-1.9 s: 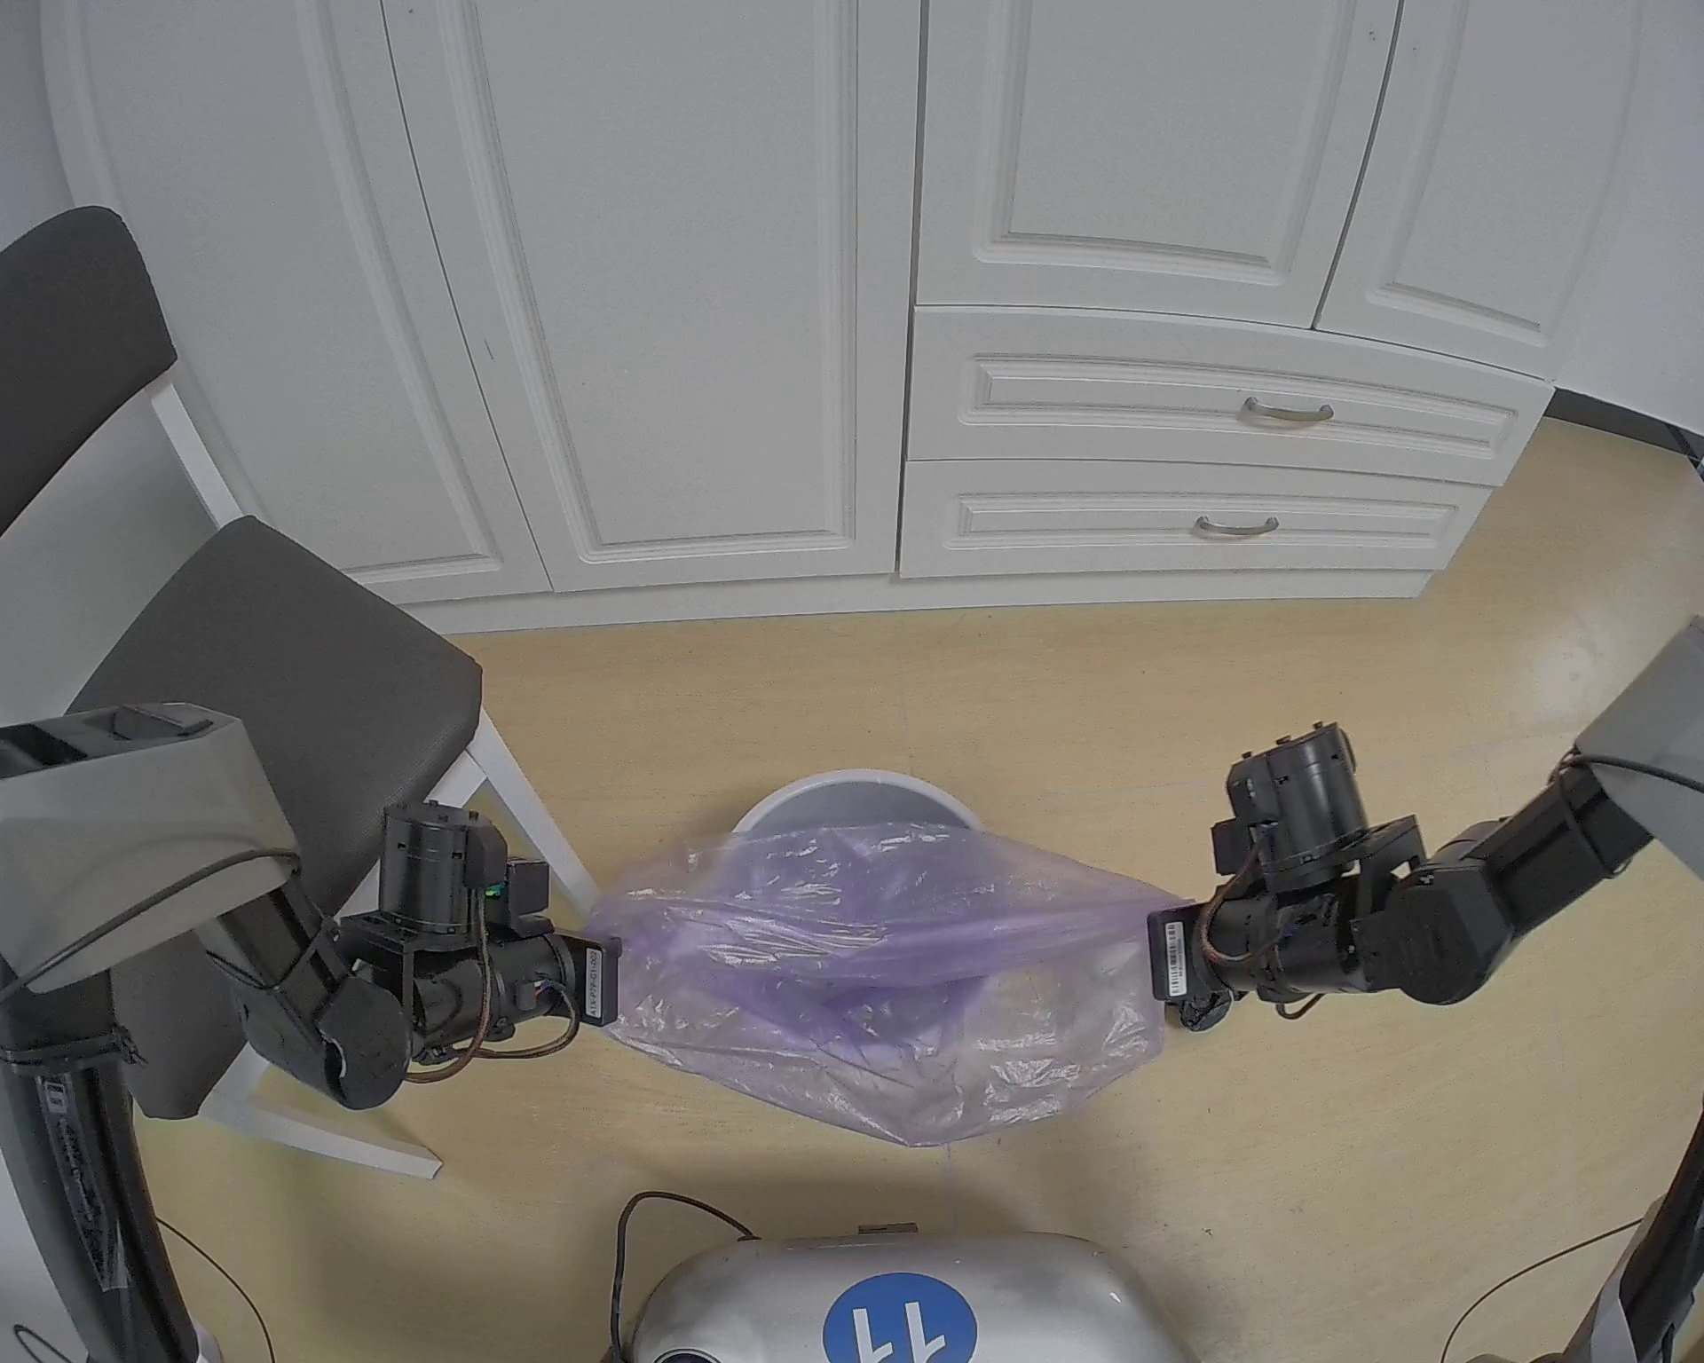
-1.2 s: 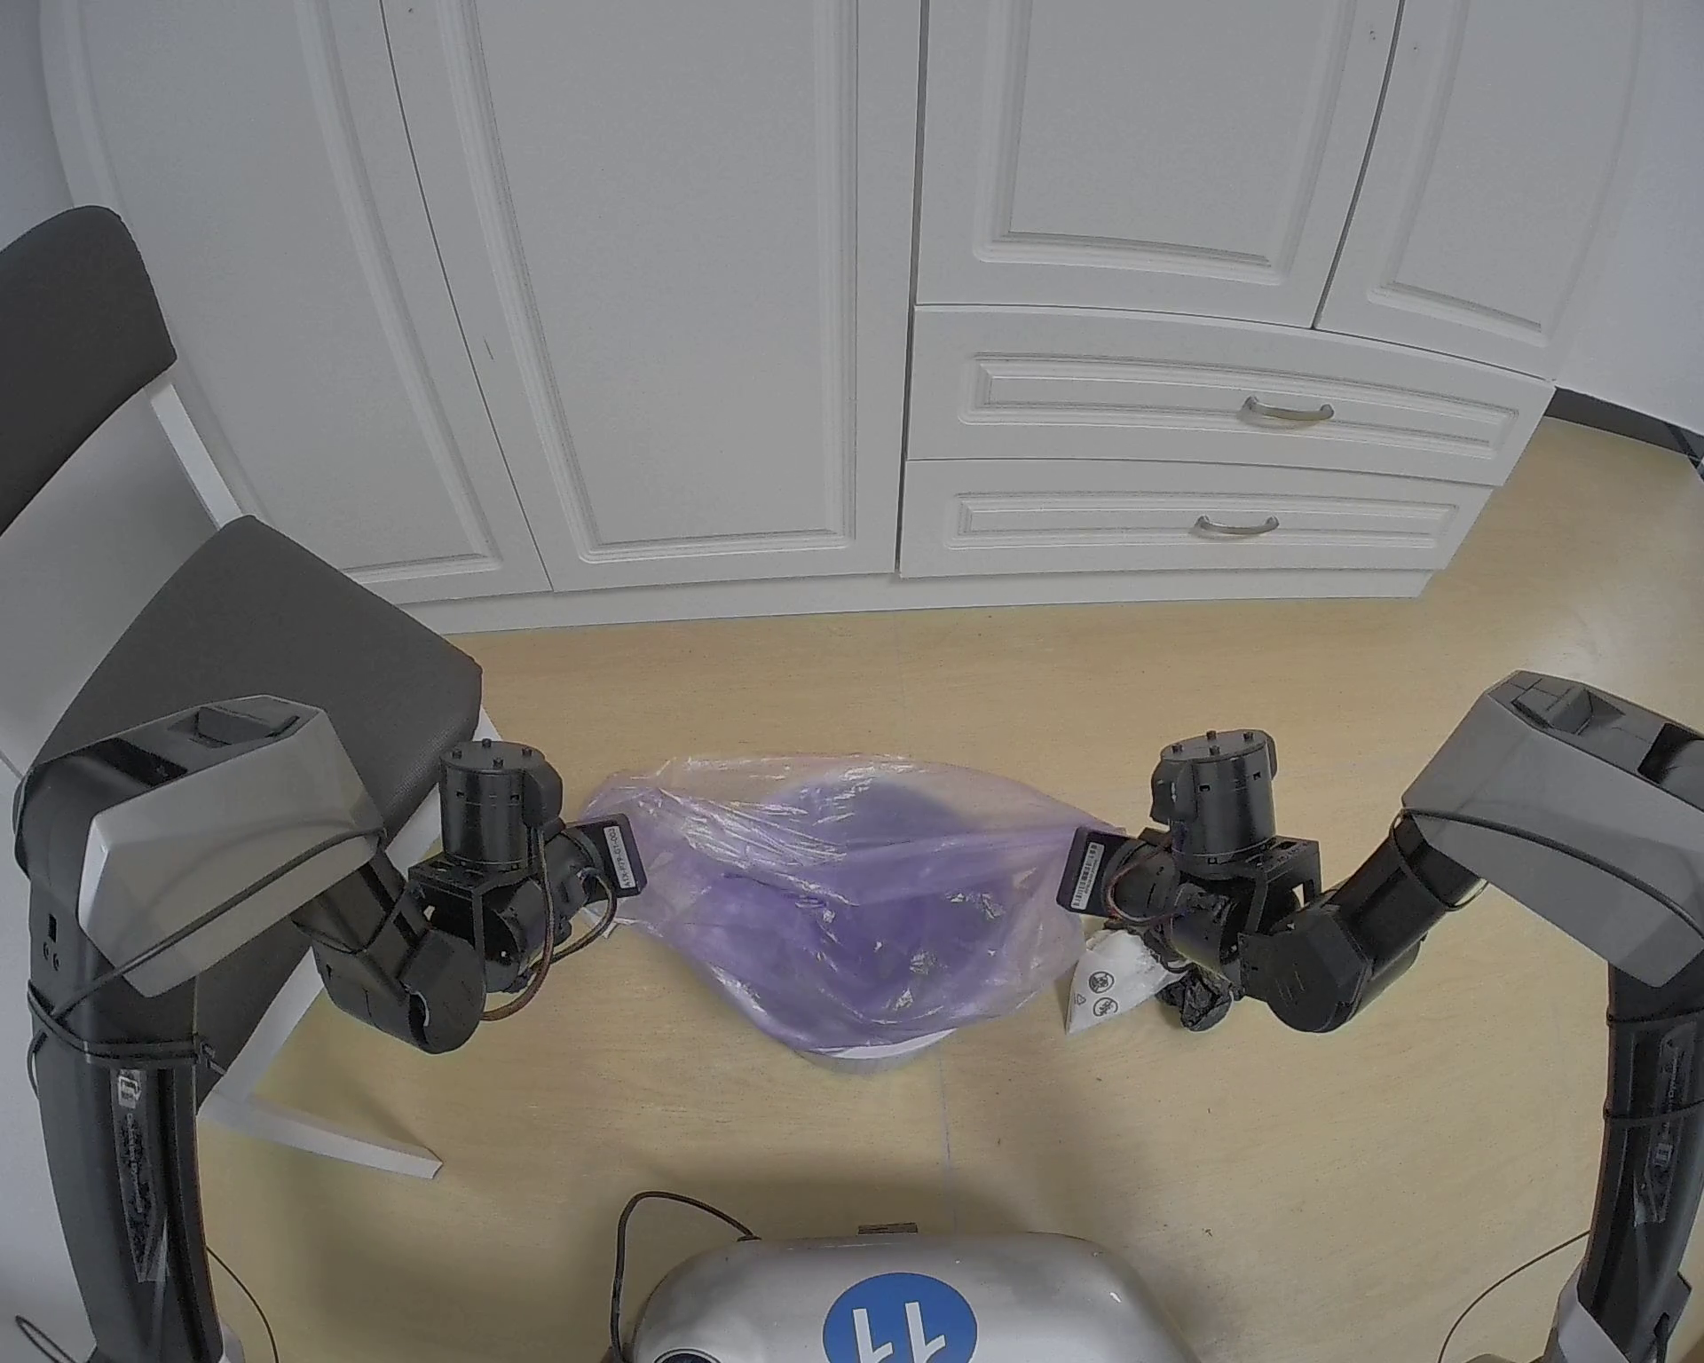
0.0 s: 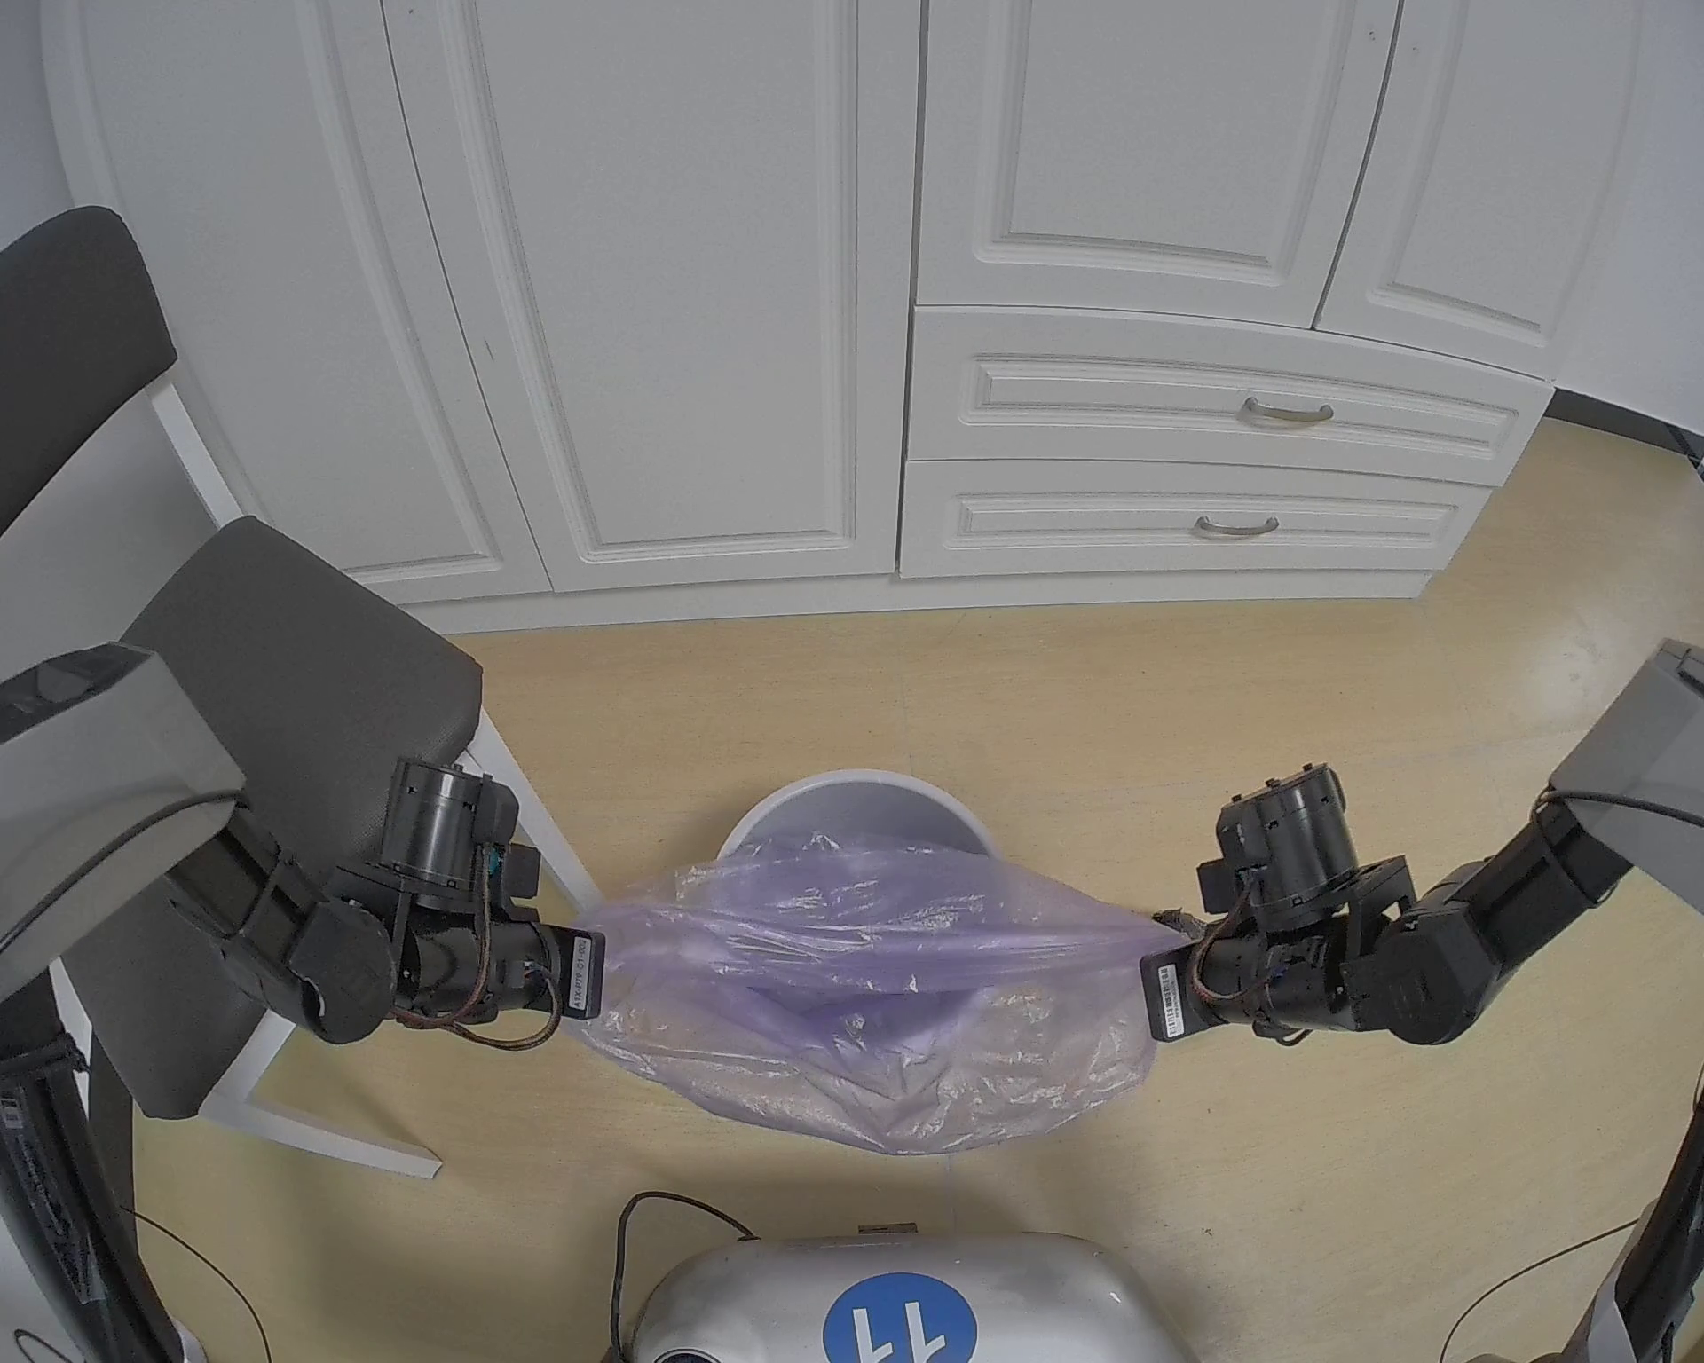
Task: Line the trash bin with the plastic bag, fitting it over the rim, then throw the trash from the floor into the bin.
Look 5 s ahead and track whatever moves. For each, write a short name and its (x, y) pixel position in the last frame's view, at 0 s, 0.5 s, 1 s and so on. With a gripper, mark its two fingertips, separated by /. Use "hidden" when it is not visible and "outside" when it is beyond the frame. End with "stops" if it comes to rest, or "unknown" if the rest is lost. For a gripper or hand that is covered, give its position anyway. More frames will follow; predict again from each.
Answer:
purple plastic bag: (873, 988) (865, 977) (875, 962) (883, 973) (887, 998) (871, 986) (861, 968) (851, 951) (854, 951) (860, 955) (868, 958)
robot's left gripper: (584, 964)/(590, 965) (582, 941)/(589, 942) (536, 902)/(543, 904) (532, 930)/(539, 933) (544, 985)/(551, 987) (578, 935)/(585, 936) (590, 912)/(596, 913) (617, 878)/(623, 878) (628, 884)/(634, 884) (611, 892)/(617, 892) (608, 888)/(615, 888)
robot's right gripper: (1162, 974)/(1168, 972) (1140, 963)/(1146, 962) (1211, 946)/(1217, 943) (1239, 961)/(1245, 957) (1230, 1006)/(1236, 1002) (1147, 983)/(1153, 981) (1083, 968)/(1089, 966) (1050, 996)/(1159, 958) (1052, 960)/(1147, 921) (1125, 984)/(1178, 936) (1147, 971)/(1206, 914)

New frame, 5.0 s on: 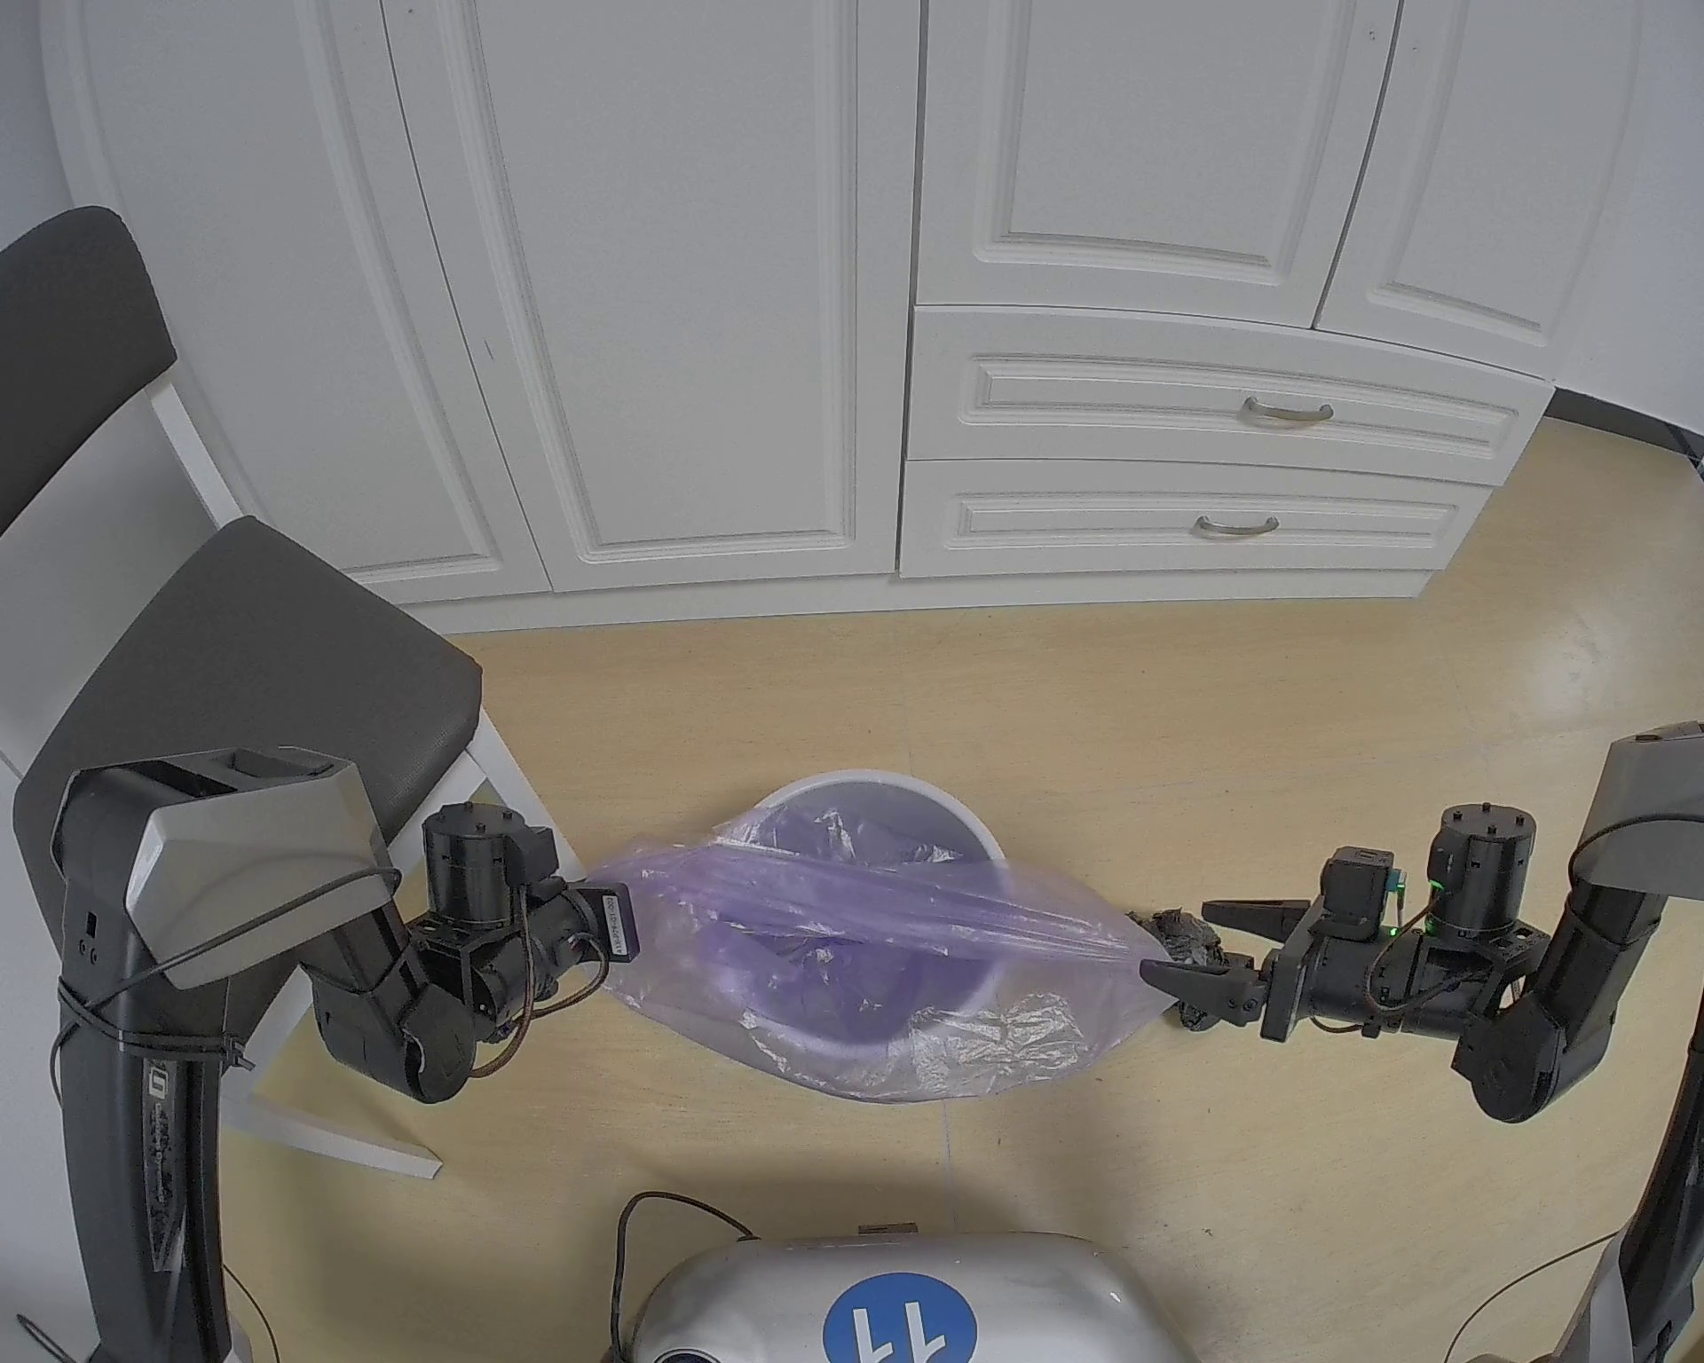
purple plastic bag: (868, 958) (871, 961) (865, 958) (872, 926) (879, 894) (887, 863) (888, 877) (889, 891) (880, 897) (865, 902) (849, 926)
robot's left gripper: (608, 888)/(615, 888) (652, 870)/(659, 870) (604, 878)/(720, 876) (596, 879)/(717, 883) (588, 841)/(715, 845) (628, 830)/(762, 841) (654, 861)/(786, 878) (664, 879)/(792, 897) (645, 833)/(769, 868) (582, 812)/(698, 831) (583, 854)/(693, 867)
robot's right gripper: (1147, 971)/(1206, 914) (1063, 931)/(1175, 868) (997, 994)/(1104, 922) (985, 926)/(1083, 877) (1011, 790)/(1017, 789) (919, 663)/(936, 663) (862, 702)/(984, 696) (980, 742)/(1100, 723) (1047, 804)/(1158, 783) (1056, 846)/(1160, 823) (1047, 900)/(1146, 877)

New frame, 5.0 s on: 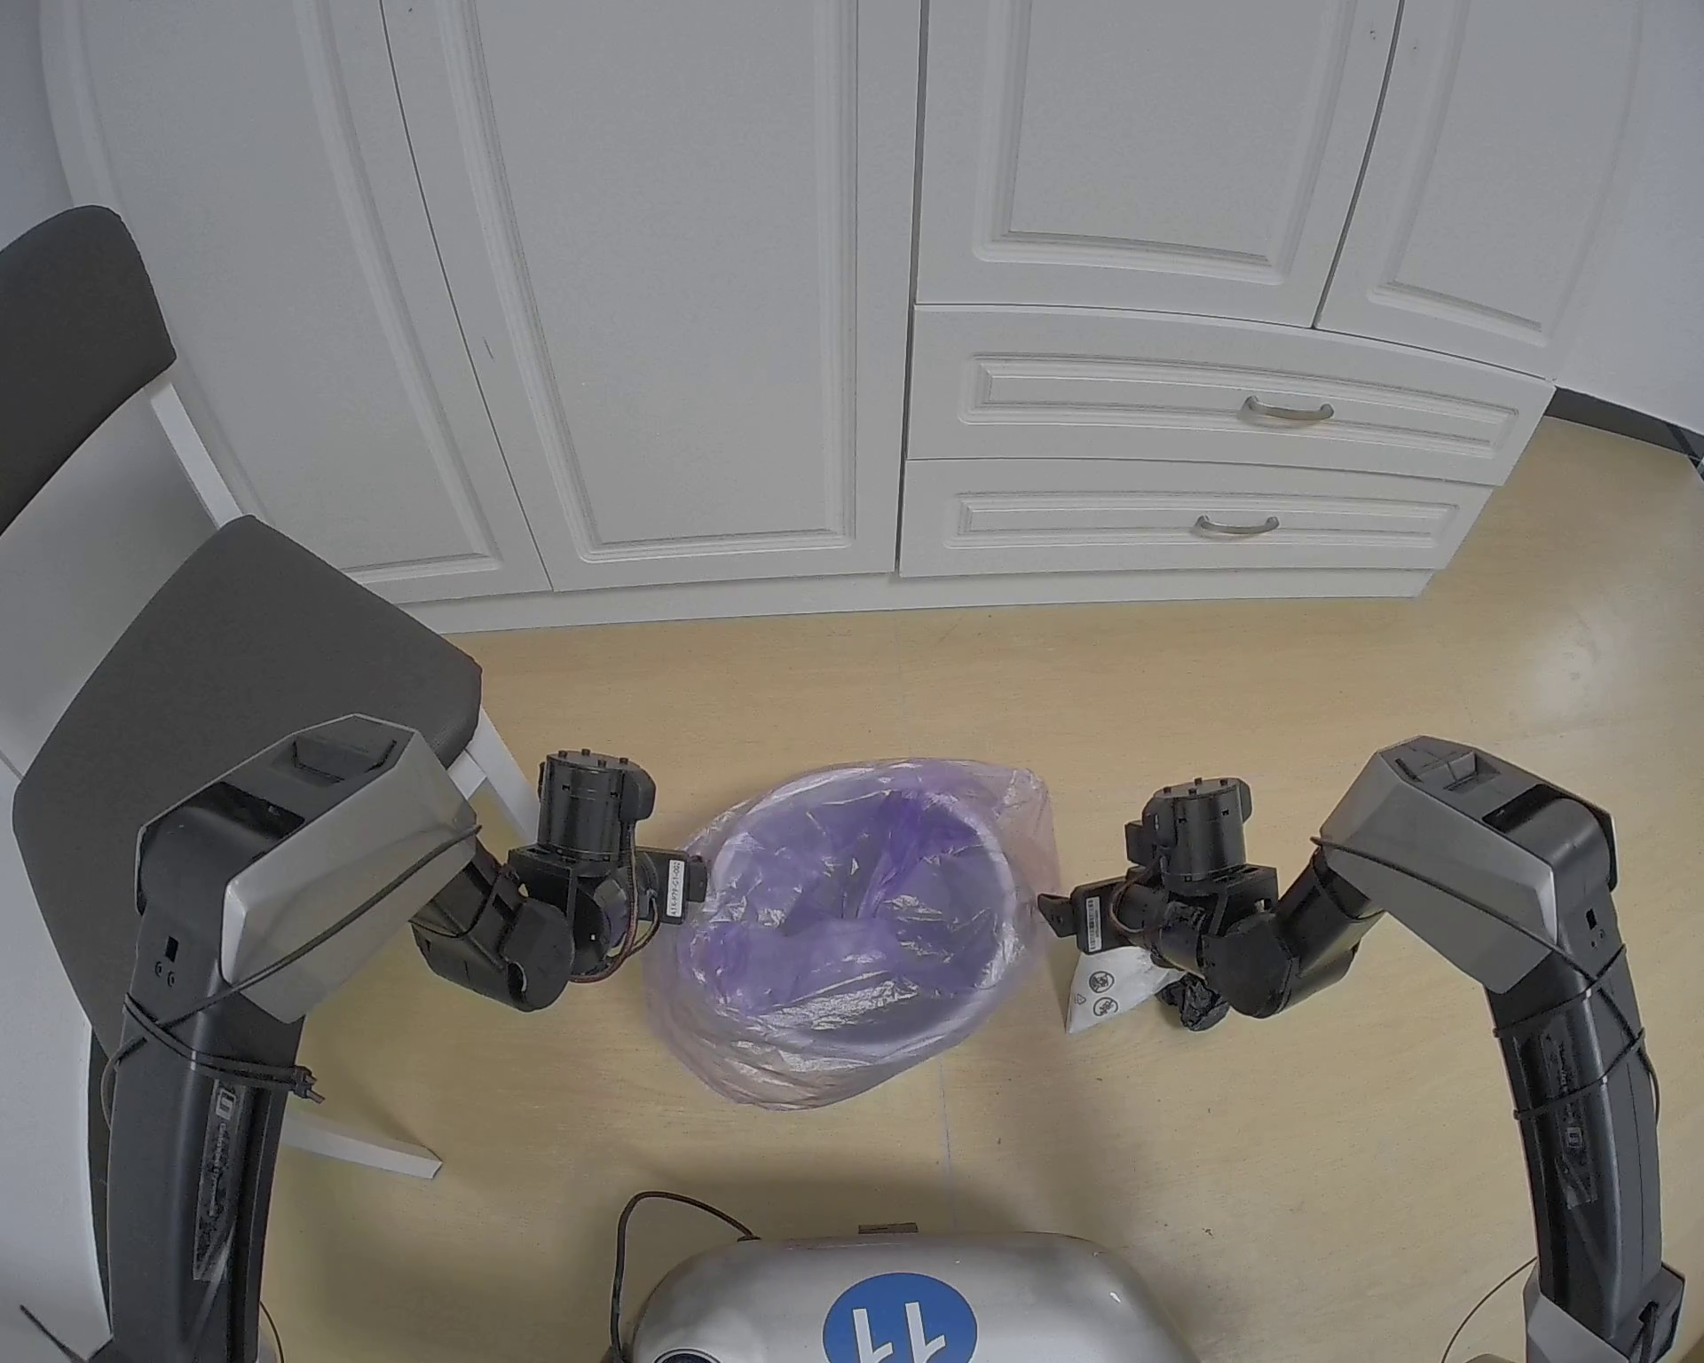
round white trash bin: (860, 916) (860, 916) (860, 916) (860, 916) (860, 916) (867, 919) (871, 913) (872, 908) (878, 905) (887, 902) (900, 903)
robot's left gripper: (583, 854)/(693, 867) (571, 911)/(677, 927) (537, 905)/(645, 919) (541, 869)/(656, 883) (545, 865)/(664, 880) (561, 879)/(686, 903) (623, 866)/(753, 901) (692, 845)/(813, 883) (630, 798)/(744, 820) (662, 804)/(775, 827) (647, 793)/(758, 810)
robot's right gripper: (1047, 900)/(1146, 877) (1038, 955)/(1135, 932) (1058, 925)/(1157, 894) (956, 839)/(1070, 843) (908, 865)/(1028, 865) (953, 1018)/(1066, 968) (920, 970)/(1039, 926) (947, 942)/(1066, 904) (1017, 873)/(1131, 848) (1027, 872)/(1137, 851) (1038, 864)/(1147, 846)

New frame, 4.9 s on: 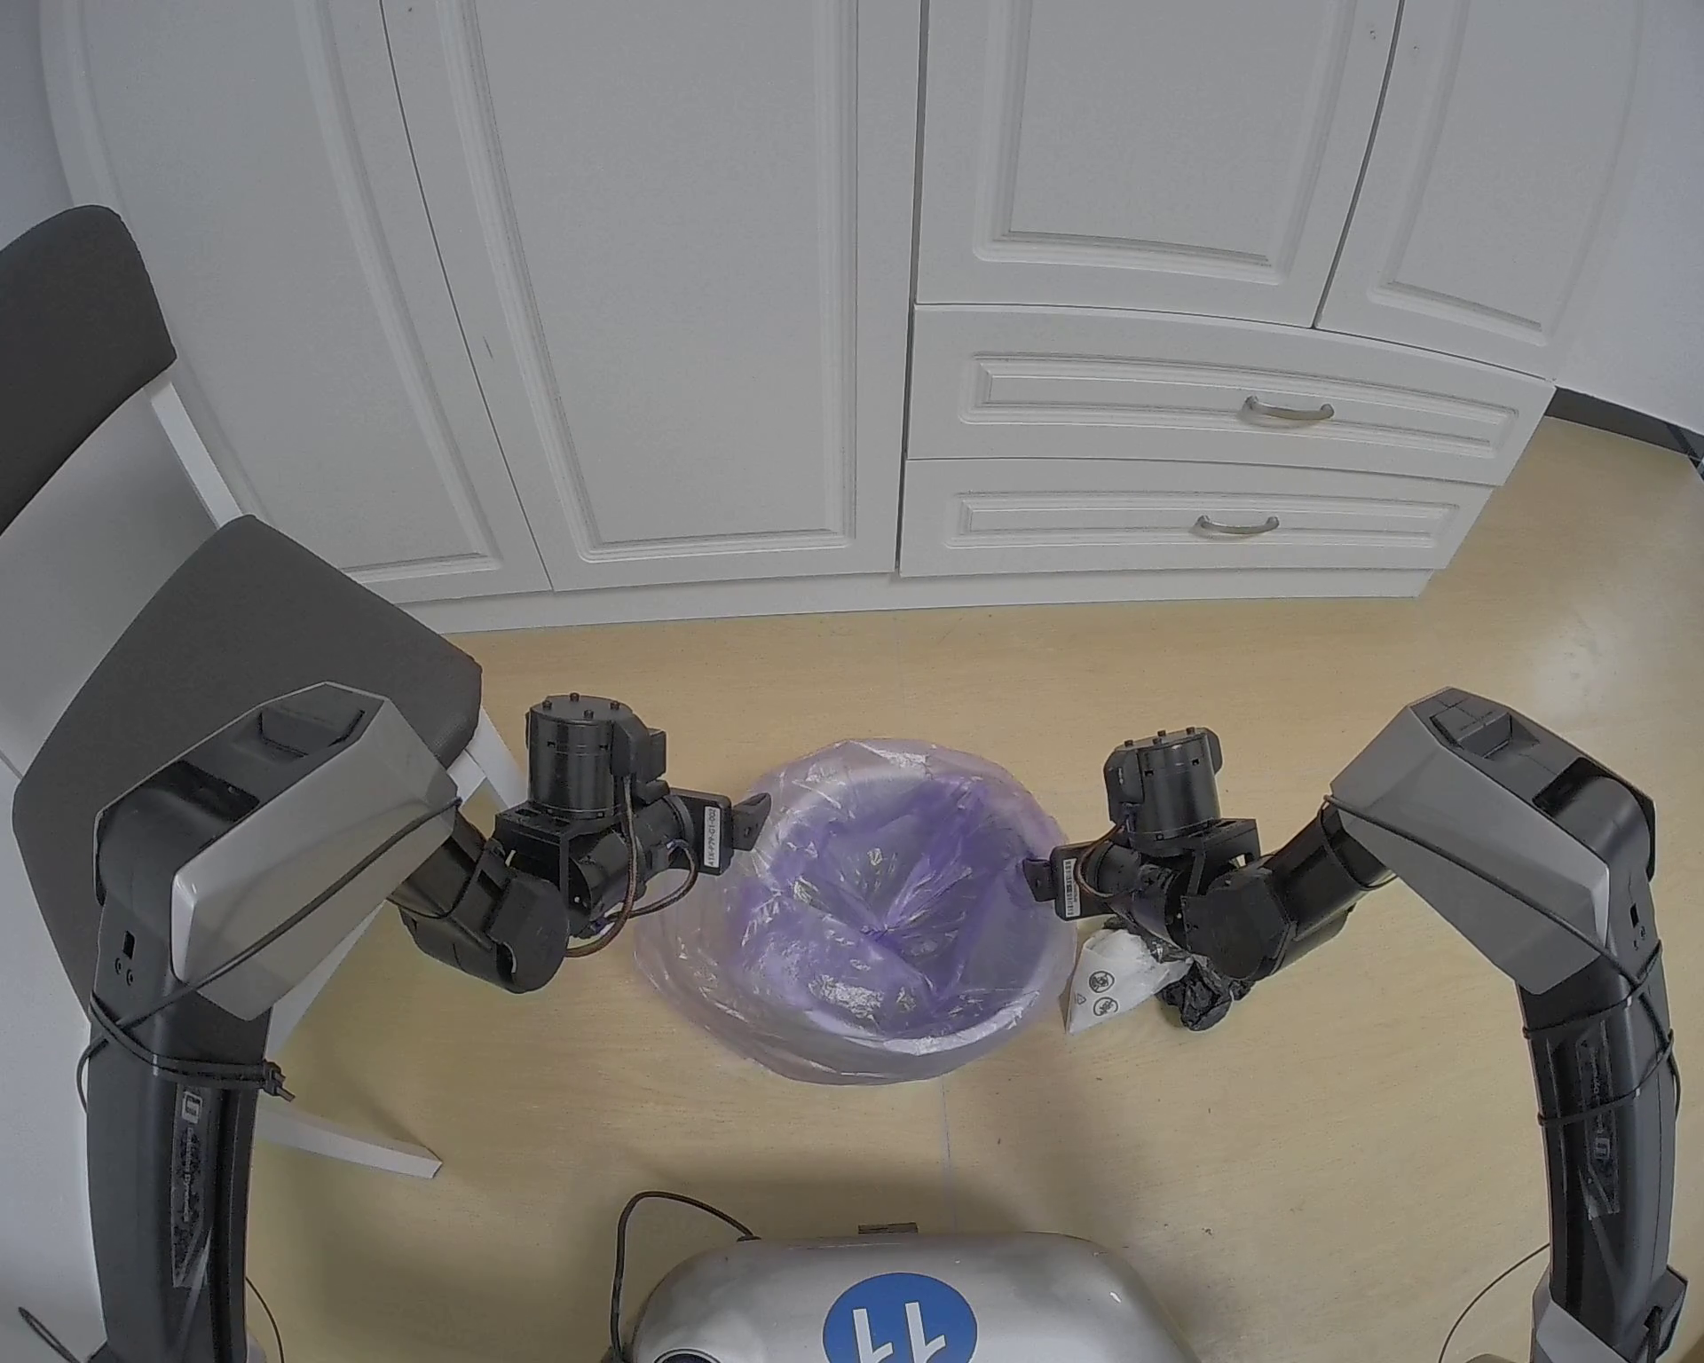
purple plastic bag: (860, 910) (877, 935) (864, 946) (848, 946) stops
robot's left gripper: (651, 789)/(762, 807) (628, 830)/(734, 843) (605, 845)/(709, 854) (540, 856)/(644, 871) (546, 880)/(664, 903) (548, 878)/(681, 905) (516, 895)/(652, 922) (508, 911)/(646, 936) (499, 915)/(638, 939) (488, 893)/(634, 919) (477, 884)/(626, 911)
robot's right gripper: (1036, 864)/(1146, 846) (1047, 864)/(1155, 846) (1036, 877)/(1144, 860) (993, 888)/(1105, 871) (980, 868)/(1099, 850) (823, 858)/(931, 861) (859, 956)/(865, 956) (828, 1028)/(834, 1027) (888, 917)/(894, 917) (912, 968)/(918, 968) (931, 1012)/(937, 1010)

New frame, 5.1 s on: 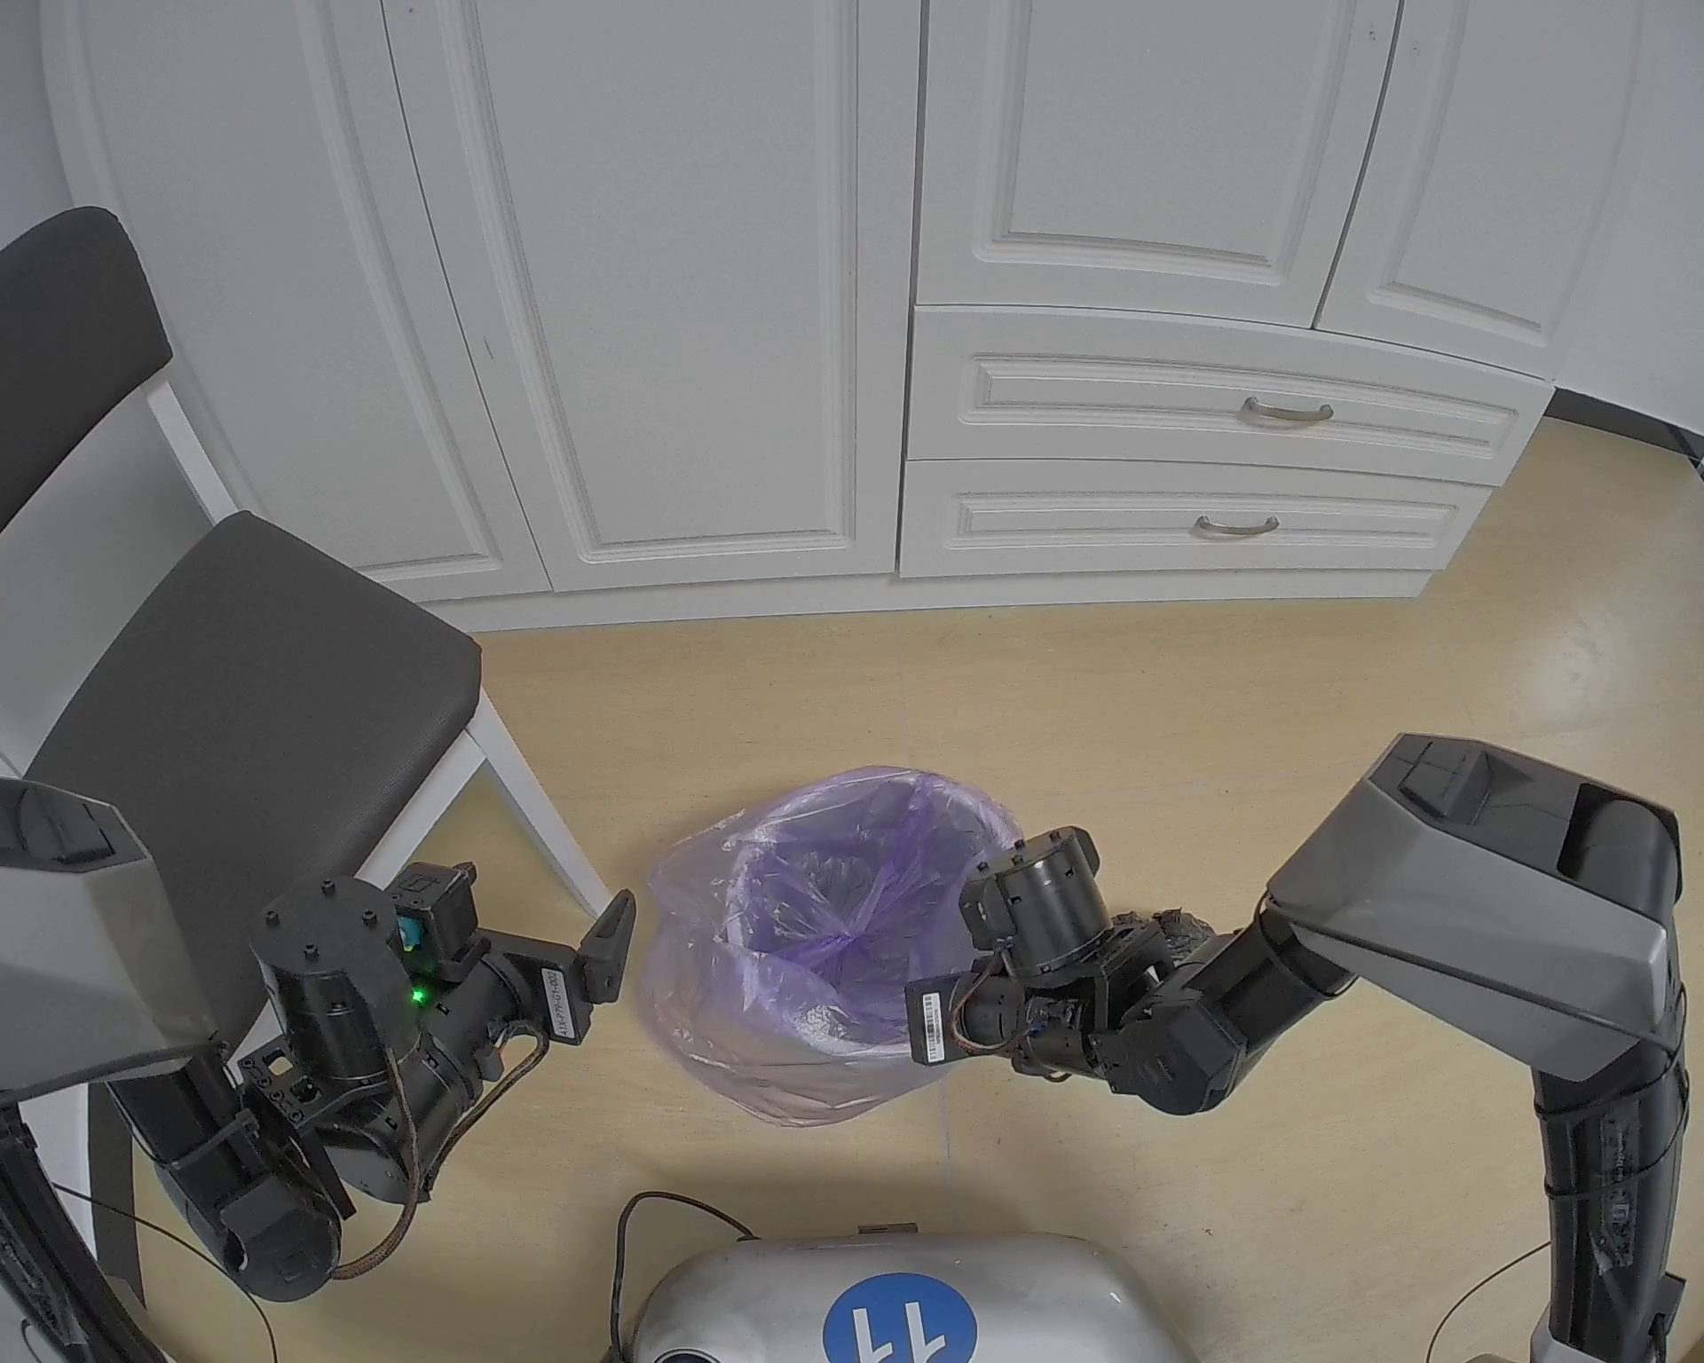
robot's left gripper: (474, 880)/(624, 907) (474, 869)/(625, 896) (481, 868)/(633, 896) (480, 862)/(632, 889) (476, 866)/(627, 892) (467, 870)/(615, 894) (468, 867)/(615, 888) (476, 880)/(621, 901) (523, 950)/(648, 952) (567, 925)/(676, 920) (591, 907)/(692, 906)
robot's right gripper: (929, 999)/(935, 997) (857, 984)/(863, 983) (856, 1017)/(862, 1016) (986, 823)/(992, 823) (1069, 861)/(1074, 862) (1048, 943)/(1052, 943) (1006, 955)/(1011, 956) (1014, 950)/(1018, 952) (1058, 899)/(1063, 902) (1070, 912)/(1074, 914) (1068, 921)/(1073, 923)

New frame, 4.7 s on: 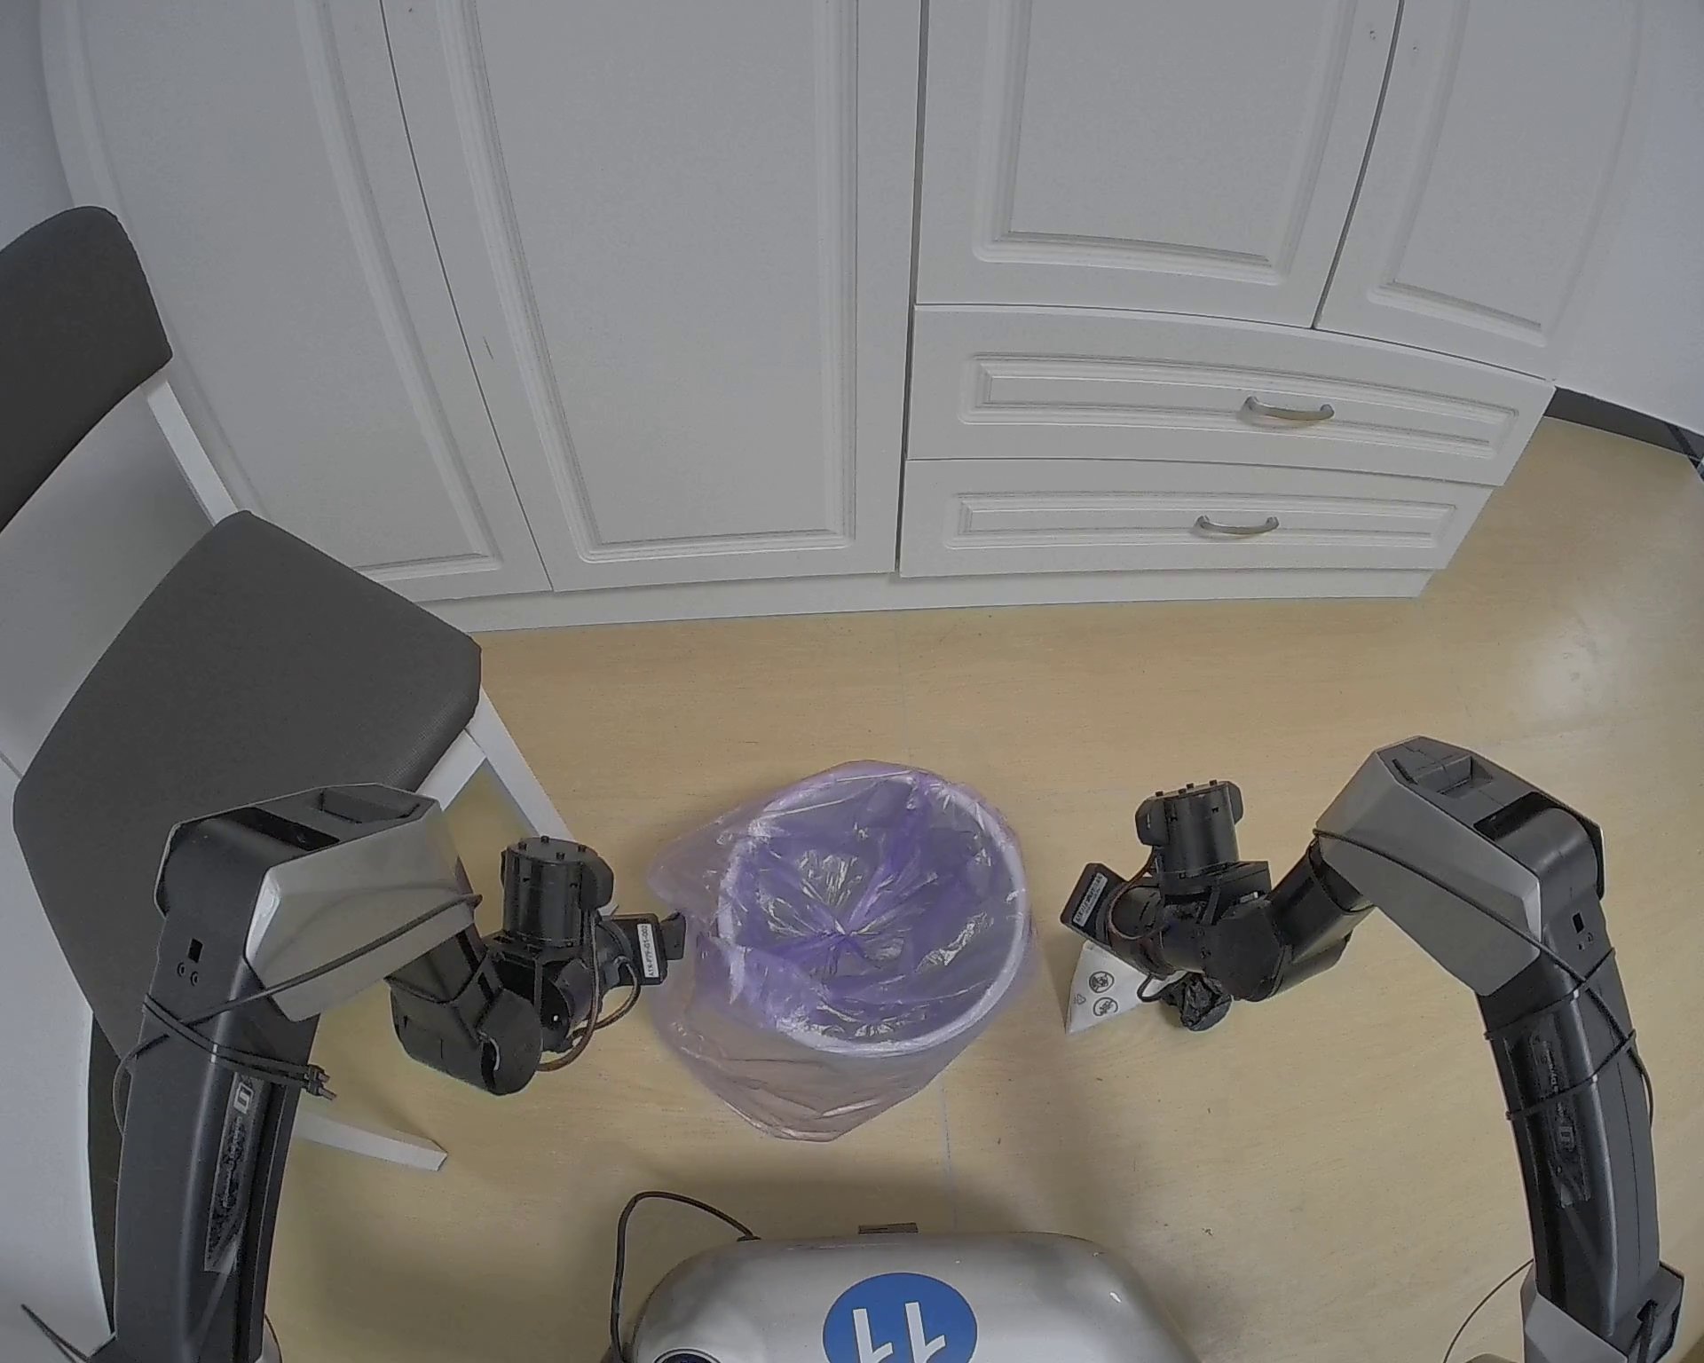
robot's left gripper: (572, 929)/(678, 924) (605, 903)/(704, 911) (605, 909)/(701, 929) (532, 925)/(640, 950) (507, 879)/(618, 890) (562, 870)/(665, 879) (593, 906)/(688, 916) (608, 895)/(700, 906) (583, 914)/(679, 927) (522, 929)/(632, 949) (476, 983)/(599, 1017)
robot's right gripper: (1070, 916)/(1074, 919) (1066, 924)/(1070, 926) (1061, 929)/(1065, 931) (1063, 930)/(1068, 932) (1069, 928)/(1074, 930) (1070, 928)/(1074, 930) (1070, 928)/(1074, 930) (1070, 927)/(1074, 930) (1070, 927)/(1074, 929) (1074, 917)/(1101, 928) (1132, 892)/(1224, 902)

